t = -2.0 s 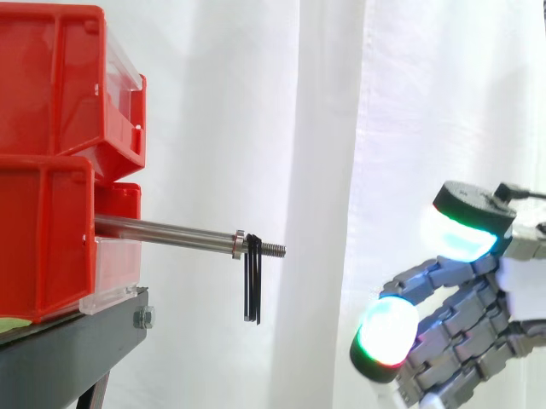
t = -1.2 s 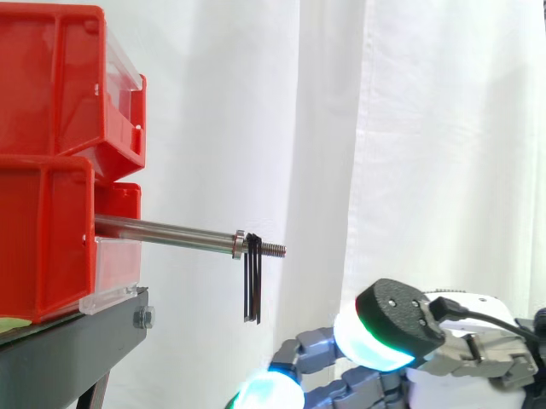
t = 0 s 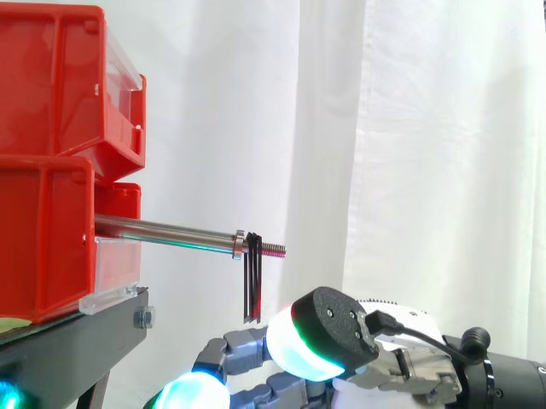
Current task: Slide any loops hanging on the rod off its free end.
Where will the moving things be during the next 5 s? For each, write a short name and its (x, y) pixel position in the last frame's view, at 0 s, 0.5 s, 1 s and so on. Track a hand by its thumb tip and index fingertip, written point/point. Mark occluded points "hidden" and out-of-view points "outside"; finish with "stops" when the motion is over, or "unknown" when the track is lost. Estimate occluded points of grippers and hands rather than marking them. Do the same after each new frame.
black loop: (258, 279) (258, 279) (258, 279) (248, 273) (247, 275) (249, 275) stops
black loop: (253, 278) (253, 278) (253, 278) (243, 272) stops
black loop: (248, 278) (248, 278) (248, 278) (239, 272) (238, 273) stops
five-fingered robot hand: (281, 348)/(203, 393) (299, 291)/(225, 343) (299, 287)/(228, 336) (282, 277)/(211, 315) (284, 284)/(222, 325) (282, 285)/(232, 327) (277, 288)/(235, 322) (273, 297)/(231, 328) (271, 301)/(227, 330) (270, 301)/(225, 330) (267, 296)/(227, 322)

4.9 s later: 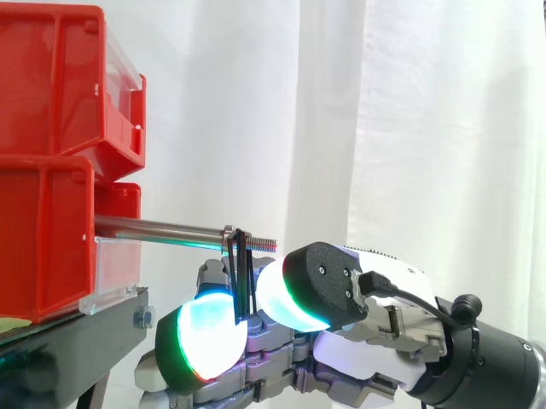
black loop: (251, 273) (256, 275) (260, 274) (261, 268) (273, 283) (285, 287) (301, 276) (328, 259) (347, 231) (354, 225) (358, 224)
black loop: (243, 275) (248, 276) (253, 276) (256, 270) (267, 284) (279, 287) (296, 278) (321, 261) (337, 236) (336, 246) (331, 265)
black loop: (236, 276) (241, 277) (247, 278) (250, 273) (263, 286) (275, 290) (291, 281) (316, 265) (331, 248) (333, 248) (333, 252)
steel rod with threaded end: (185, 235) (185, 235) (185, 235) (185, 235) (190, 241) (193, 245) stops
five-fingered robot hand: (268, 296)/(224, 324) (264, 297)/(239, 316) (270, 298)/(251, 319) (274, 290)/(259, 313) (284, 304)/(271, 325) (298, 306)/(289, 328) (322, 290)/(313, 314) (354, 265)/(344, 292) (374, 246)/(359, 268) (378, 242)/(361, 260) (380, 241)/(361, 257)

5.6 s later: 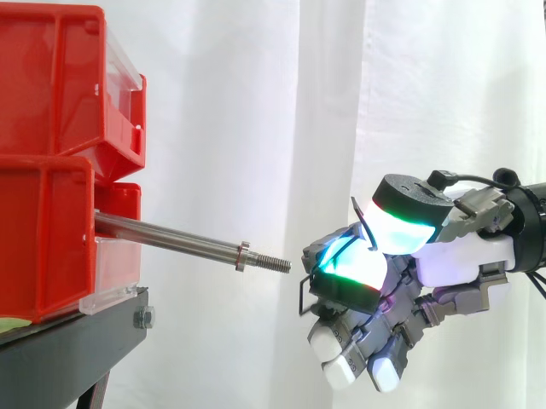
black loop: (364, 224) (361, 225) (344, 229) (343, 237) (349, 243) (356, 247) (376, 241) (413, 221) (455, 195) (503, 226) (493, 213)
black loop: (333, 257) (331, 259) (330, 263) (330, 264) (334, 265) (341, 266) (360, 259) (398, 239) (438, 216) (488, 246) (477, 239)
five-fingered robot hand: (382, 240)/(360, 252) (379, 240)/(360, 252) (367, 229)/(361, 250) (368, 228)/(363, 250) (377, 230)/(368, 250) (388, 232)/(375, 250) (409, 224)/(394, 242) (444, 203)/(431, 222) (485, 176)/(471, 195) (531, 204)/(515, 223) (525, 199)/(507, 218)

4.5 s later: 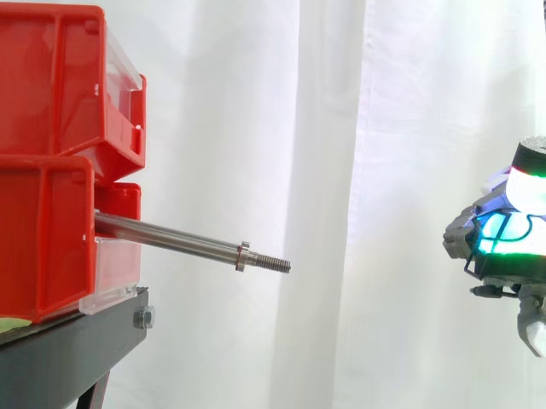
black loop: (503, 226) (493, 213) (488, 198) (493, 179) (499, 164) (505, 162) (499, 167) (508, 167) (522, 158) (519, 165) (514, 179)
black loop: (488, 246) (477, 239) (472, 229) (477, 216) (481, 205) (479, 205) (480, 206) (492, 211) (504, 203) (503, 206) (501, 216)
five-fingered robot hand: (531, 204)/(515, 223) (525, 199)/(507, 218) (523, 190)/(504, 210) (528, 176)/(508, 196) (533, 165)/(512, 184) (537, 169)/(511, 184) (533, 168)/(511, 185) (544, 165)/(526, 185) (544, 157)/(537, 178) (544, 160)/(536, 180) (544, 169)/(533, 189)

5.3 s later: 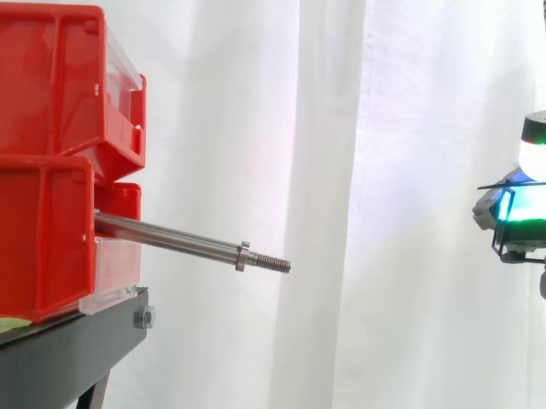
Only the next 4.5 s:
black loop: (515, 185) (517, 183) (522, 199) (502, 181) (497, 176) (485, 164) (467, 137) (449, 109) (445, 104) (445, 104)
black loop: (503, 222) (503, 221) (513, 238) (490, 218) (482, 214) (467, 200) (447, 172) (426, 144) (422, 138) (422, 138)
five-fingered robot hand: (544, 173)/(535, 193) (544, 172)/(537, 193) (544, 185)/(542, 205) (529, 170)/(521, 189) (526, 168)/(514, 187) (518, 158)/(501, 176) (499, 132)/(481, 148) (480, 105)/(461, 121) (476, 100)/(457, 116) (476, 100)/(457, 116)

